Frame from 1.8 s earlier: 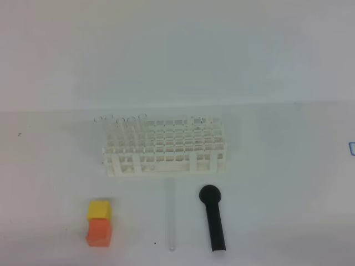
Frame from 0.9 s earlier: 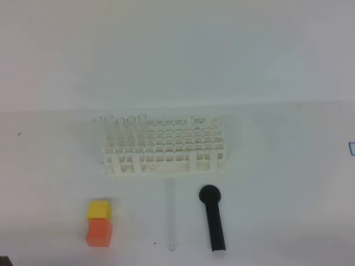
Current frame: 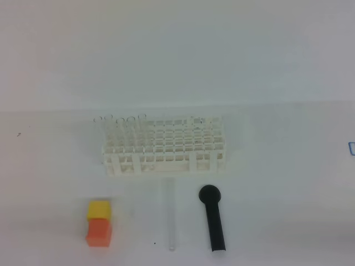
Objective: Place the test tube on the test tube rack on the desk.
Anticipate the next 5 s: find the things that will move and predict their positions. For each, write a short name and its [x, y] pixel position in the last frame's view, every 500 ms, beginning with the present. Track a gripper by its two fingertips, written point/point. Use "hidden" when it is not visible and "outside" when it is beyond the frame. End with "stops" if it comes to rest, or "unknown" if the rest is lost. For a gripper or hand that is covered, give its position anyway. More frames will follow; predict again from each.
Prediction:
clear glass test tube: [171, 214] [171, 214] [171, 214] [171, 214] [171, 214] [171, 214] [171, 214] [160, 214] [159, 213] [160, 164] [160, 115]
left gripper: outside outside outside [103, 207]/[129, 208] [145, 214]/[168, 214] [151, 217]/[177, 219] [152, 228]/[176, 231] [153, 230]/[168, 232] [154, 232]/[165, 234] [153, 192]/[163, 194] [152, 152]/[162, 154]

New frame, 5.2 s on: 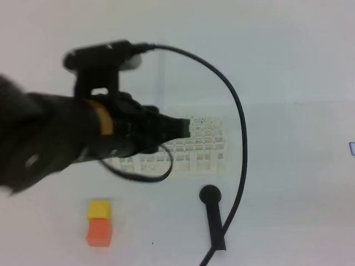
clear glass test tube: [160, 95] [189, 107] [192, 113] [194, 116] [195, 116] [196, 117] [190, 117] [194, 117] [200, 105] hidden hidden
left gripper: [152, 136]/[161, 139] [187, 155]/[202, 166] [191, 160]/[207, 172] [190, 162]/[205, 174] [190, 161]/[205, 174] [192, 162]/[207, 175] [126, 168]/[156, 190] [60, 208]/[74, 219] [34, 223]/[43, 231] stops
right gripper: outside [331, 180]/[341, 155] [279, 143]/[288, 104] [176, 99]/[188, 66] [159, 90]/[168, 66] [161, 85]/[165, 72] [160, 82]/[165, 69] [163, 85]/[168, 71] [171, 71]/[177, 59] [165, 80]/[171, 71] [159, 89]/[165, 83]

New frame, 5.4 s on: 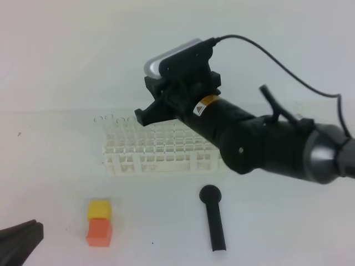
right gripper: [154, 96]/[160, 92] [152, 106]/[158, 102] [151, 115]/[157, 112] [152, 124]/[158, 121] [153, 130]/[159, 126] [154, 130]/[162, 127] [164, 127]/[180, 121] [179, 122]/[207, 113] [170, 133]/[199, 124] [163, 135]/[191, 125] [195, 84]/[223, 70]

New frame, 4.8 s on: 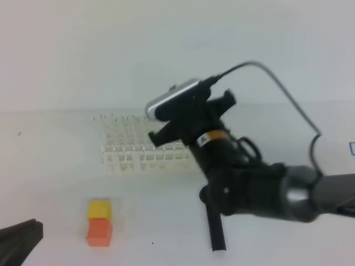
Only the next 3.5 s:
right gripper: [166, 123]/[195, 112] [239, 25]/[266, 8] outside outside outside outside outside outside

